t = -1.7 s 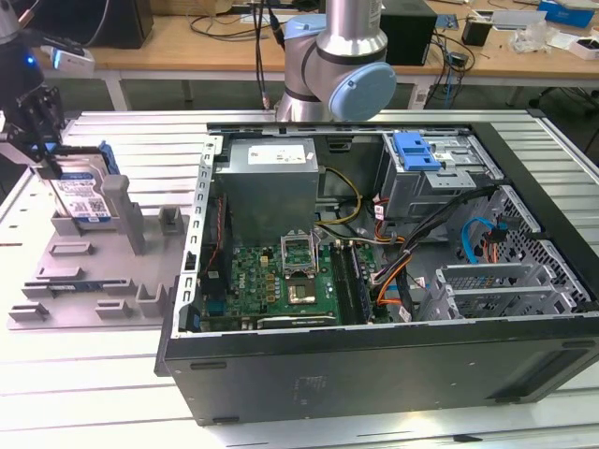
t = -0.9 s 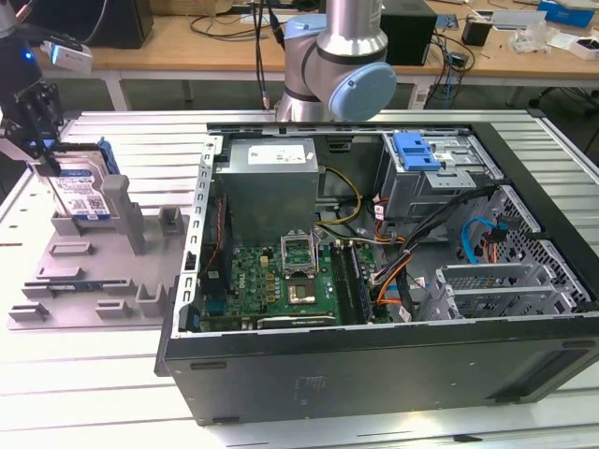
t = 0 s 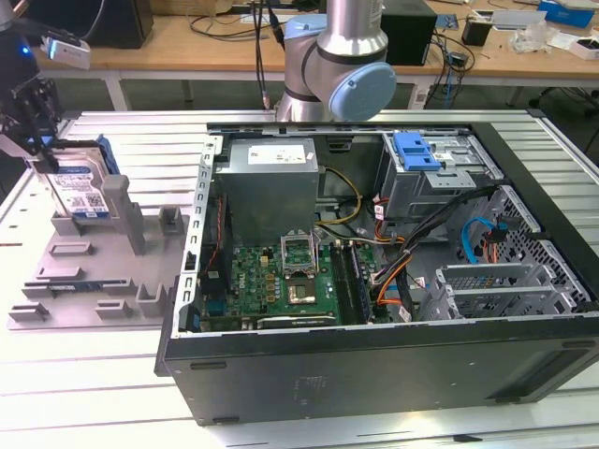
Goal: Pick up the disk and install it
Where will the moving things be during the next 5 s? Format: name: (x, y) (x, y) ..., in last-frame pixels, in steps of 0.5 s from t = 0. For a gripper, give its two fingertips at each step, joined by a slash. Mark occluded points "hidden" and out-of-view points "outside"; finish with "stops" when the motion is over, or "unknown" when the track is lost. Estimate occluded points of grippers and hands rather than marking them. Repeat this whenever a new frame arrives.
hard disk in blue caddy: (77, 184) (76, 182) (74, 180) (73, 178) (72, 175) (69, 171) (67, 166) (64, 159) (60, 151) (56, 142) (53, 133)
gripper: (56, 163)/(48, 174) (54, 160)/(46, 172) (53, 159)/(45, 170) (51, 155)/(43, 167) (49, 151)/(41, 163) (47, 148)/(39, 159) (44, 143)/(35, 155) (40, 137)/(31, 148) (35, 127)/(26, 139) (29, 117)/(19, 128) (23, 107)/(14, 118)

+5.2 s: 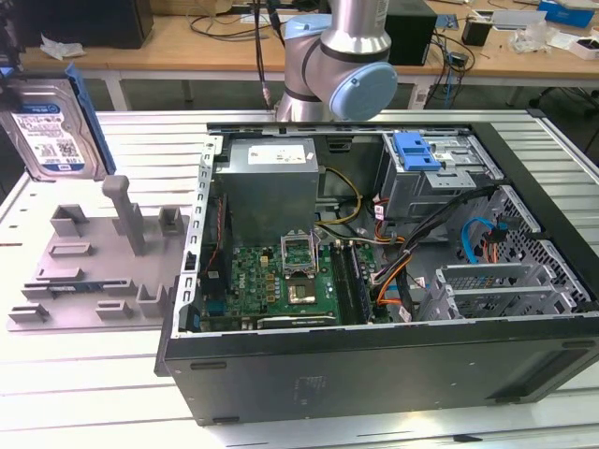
hard disk in blue caddy: (51, 129) (47, 117) (42, 107) (38, 95) (32, 82) (29, 76) (27, 72) (27, 72) (28, 74) (30, 78) (41, 84)
gripper: (21, 104)/(11, 115) (15, 93)/(5, 104) (8, 80)/outside (2, 70)/outside outside outside outside outside outside outside (2, 54)/outside

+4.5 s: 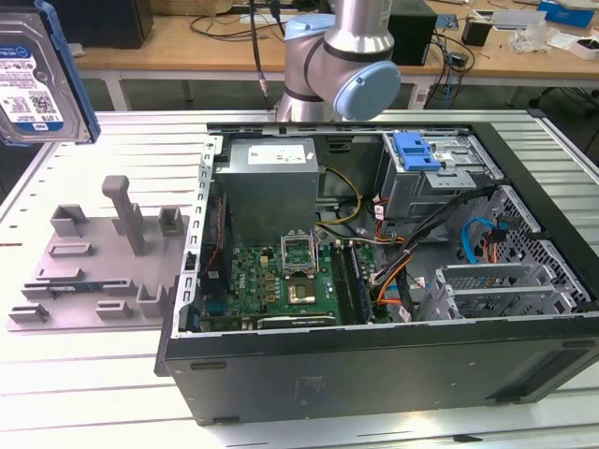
hard disk in blue caddy: (30, 78) (41, 84) (52, 91) (65, 100) (83, 109) (101, 116) (118, 122) (137, 127) (158, 133) (179, 139) (201, 145)
gripper: outside (2, 54)/outside (14, 62)/(1, 73) (23, 69)/(11, 82) (42, 75)/(30, 89) (65, 82)/(54, 96) (85, 86)/(75, 101) (103, 91)/(94, 106) (126, 97)/(118, 113) (146, 102)/(139, 119) (173, 108)/(168, 125)

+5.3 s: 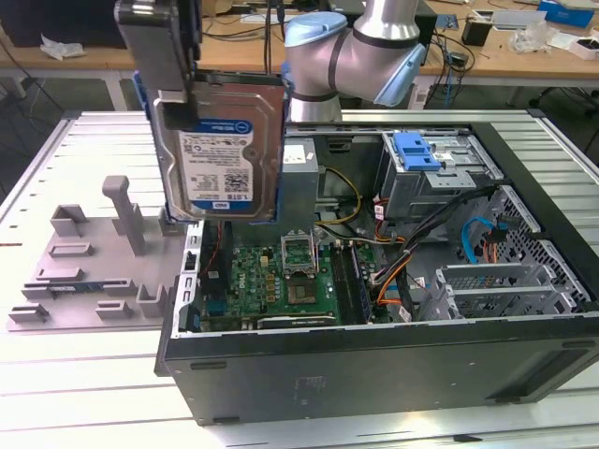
hard disk in blue caddy: (215, 149) (237, 153) (253, 156) (267, 158) (289, 159) (311, 161) (334, 163) (360, 165) (377, 166) (387, 167) (387, 167)
gripper: (185, 110)/(180, 127) (207, 114)/(204, 131) (223, 117)/(221, 135) (238, 119)/(236, 137) (259, 120)/(260, 138) (280, 121)/(282, 139) (306, 123)/(310, 141) (329, 124)/(335, 143) (354, 126)/(362, 144) stops

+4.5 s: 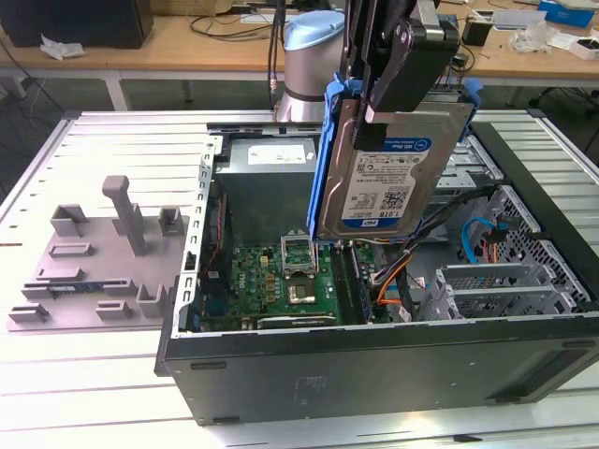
hard disk in blue caddy: (387, 167) (387, 167) (387, 167) (387, 167) (387, 167) (392, 168) (397, 169) (402, 171) (408, 173) (415, 174) (421, 176)
gripper: (355, 126)/(363, 144) (355, 126)/(363, 144) (355, 126)/(363, 144) (355, 126)/(363, 144) (355, 126)/(363, 144) (355, 126)/(364, 144) (362, 128)/(370, 146) (367, 130)/(376, 148) (378, 134)/(388, 153) (394, 137)/(405, 157) (396, 137)/(407, 157)

